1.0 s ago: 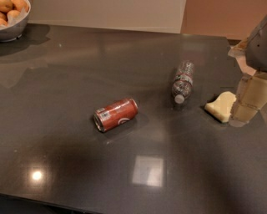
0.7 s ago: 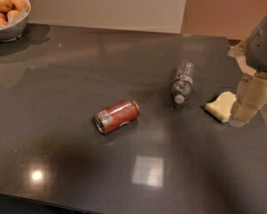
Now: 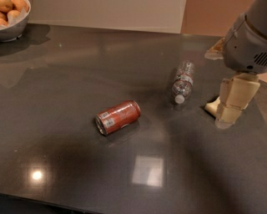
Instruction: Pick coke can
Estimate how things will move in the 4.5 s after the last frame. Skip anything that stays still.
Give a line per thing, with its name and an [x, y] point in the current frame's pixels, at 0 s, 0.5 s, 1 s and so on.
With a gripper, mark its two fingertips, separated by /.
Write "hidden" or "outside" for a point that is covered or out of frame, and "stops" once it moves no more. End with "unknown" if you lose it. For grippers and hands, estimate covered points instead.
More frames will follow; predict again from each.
red coke can: [118, 117] [116, 116] [115, 115] [116, 116] [117, 117] [118, 118] [120, 119] [122, 117] [125, 110] [131, 101]
robot gripper: [205, 57]/[222, 127] [173, 64]/[196, 132] [144, 75]/[172, 140] [129, 82]/[160, 141] [114, 89]/[147, 142] [105, 97]/[136, 141] [109, 107]/[129, 136] [112, 111]/[126, 129] [114, 104]/[130, 122] [118, 94]/[137, 114]

